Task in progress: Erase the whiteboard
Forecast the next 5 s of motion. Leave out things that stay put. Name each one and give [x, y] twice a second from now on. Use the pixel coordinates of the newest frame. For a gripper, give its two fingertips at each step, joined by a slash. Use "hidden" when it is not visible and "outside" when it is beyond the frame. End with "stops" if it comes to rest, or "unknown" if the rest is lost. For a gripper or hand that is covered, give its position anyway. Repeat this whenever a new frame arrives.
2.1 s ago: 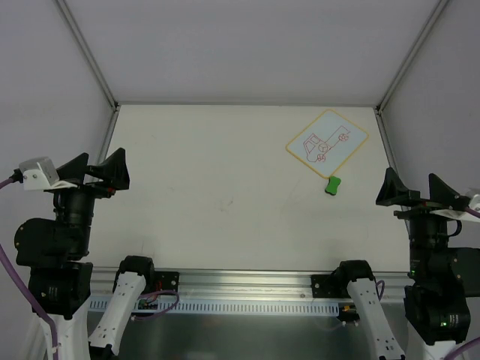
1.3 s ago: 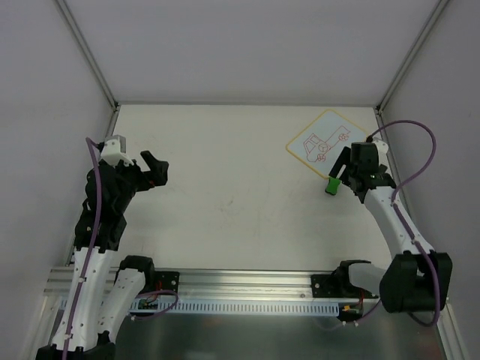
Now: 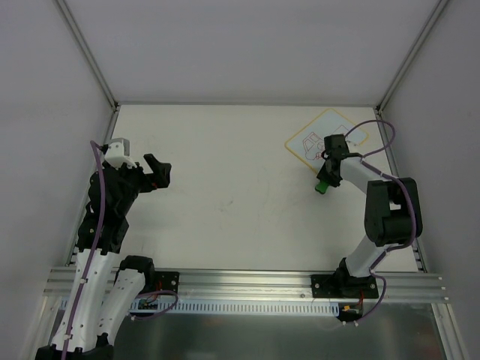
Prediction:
green eraser: [323, 185] [270, 190] [220, 197] stops
yellow-framed whiteboard: [326, 142] [326, 142] [326, 142] [326, 142] [326, 142] [326, 142] [318, 149] [280, 183] [276, 192] stops
robot's left gripper: [142, 166]/[169, 163] [142, 166]/[169, 163] [144, 167]/[171, 163] [185, 178]/[209, 172] [185, 177]/[208, 171] [184, 178]/[207, 172] stops
robot's right gripper: [324, 180]/[329, 183] [272, 180]/[273, 180] [218, 194]/[228, 193] [270, 155]/[290, 156] [297, 168]/[314, 171] [297, 162]/[314, 165] [294, 164]/[308, 167] [239, 206]/[250, 202] [269, 180]/[283, 178] [311, 175]/[324, 178] [308, 184]/[315, 186]

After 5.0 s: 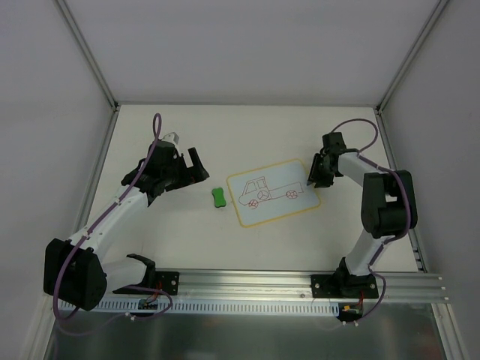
green eraser: [219, 197] [206, 195] [203, 193] [202, 193] [202, 193] [201, 193] [200, 193] [201, 193] [209, 193] [217, 190] [236, 187]
yellow-framed whiteboard: [273, 193] [254, 199] [249, 200] stops
robot's left gripper: [185, 181]/[208, 174] [185, 183]/[207, 176] [184, 183]/[207, 176] [183, 185]/[206, 178] [185, 191]/[208, 184] [188, 189]/[209, 184] [191, 192]/[207, 190] [194, 192]/[205, 191] [202, 192]/[209, 192] [215, 187]/[221, 187] [233, 181]/[239, 182]
robot's right gripper: [308, 184]/[315, 186] [287, 211]/[293, 211] [296, 182]/[303, 183] [291, 182]/[297, 183] [290, 181]/[292, 181] stops

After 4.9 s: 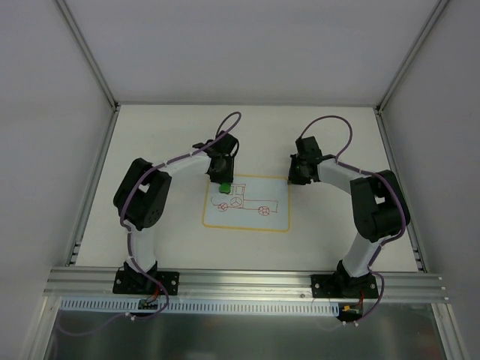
green eraser: [226, 185] [255, 191] [220, 193] [234, 201] [211, 199] [210, 203] [220, 212] [197, 211] [222, 208] [250, 212] [229, 211]
yellow-framed whiteboard: [246, 202] [245, 203] [243, 203] [243, 204] [241, 205] [240, 206] stops
robot's left gripper: [225, 183]/[231, 184] [258, 189]/[264, 190] [209, 191]/[216, 191] [239, 203]/[245, 204] [205, 198]/[211, 197] [209, 203]/[216, 203] [214, 211]/[220, 210] [193, 209]/[199, 208] [221, 205]/[227, 206] [256, 210]/[262, 211] [220, 208]/[226, 208]

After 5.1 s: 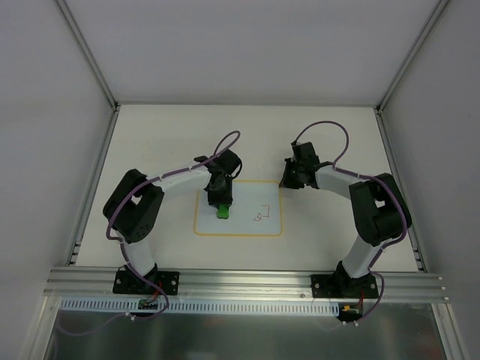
green eraser: [223, 210] [259, 213] [259, 211] [253, 207] [241, 203] [243, 203] [247, 202] [240, 205] [239, 204] [226, 193] [186, 179]
yellow-framed whiteboard: [238, 208] [239, 208] [239, 207] [236, 205] [225, 202] [224, 202] [221, 201] stops
robot's left gripper: [221, 208]/[227, 208] [258, 210]/[264, 212] [259, 208]/[265, 210] [250, 203]/[256, 205] [241, 200]/[247, 202] [242, 200]/[248, 201] [250, 199]/[256, 200] [231, 203]/[237, 204] [251, 201]/[257, 202] [214, 189]/[220, 188] [169, 169]/[174, 167]
robot's right gripper: [281, 185]/[281, 185] [281, 185]/[281, 185] [282, 184]/[282, 184] [283, 190]/[283, 190] [268, 196]/[269, 196] [266, 197]/[268, 198] [265, 197]/[265, 197] [264, 197]/[264, 197] [264, 197]/[264, 197] [264, 197]/[264, 197] [265, 195]/[285, 198]

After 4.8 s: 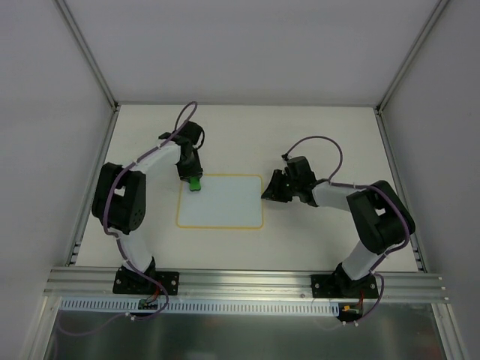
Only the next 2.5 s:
green eraser: [194, 182] [174, 174] [161, 169] stops
robot's left gripper: [191, 180]/[197, 179] [156, 167]/[162, 164] [149, 172]/[170, 162] [109, 132]/[140, 122] [62, 153]/[104, 145] [48, 165]/[91, 156]
robot's right gripper: [263, 196]/[267, 197] [277, 189]/[299, 190] [299, 184]/[325, 185] [355, 160]/[390, 163] [405, 164]/[449, 170] [408, 167]/[453, 174]

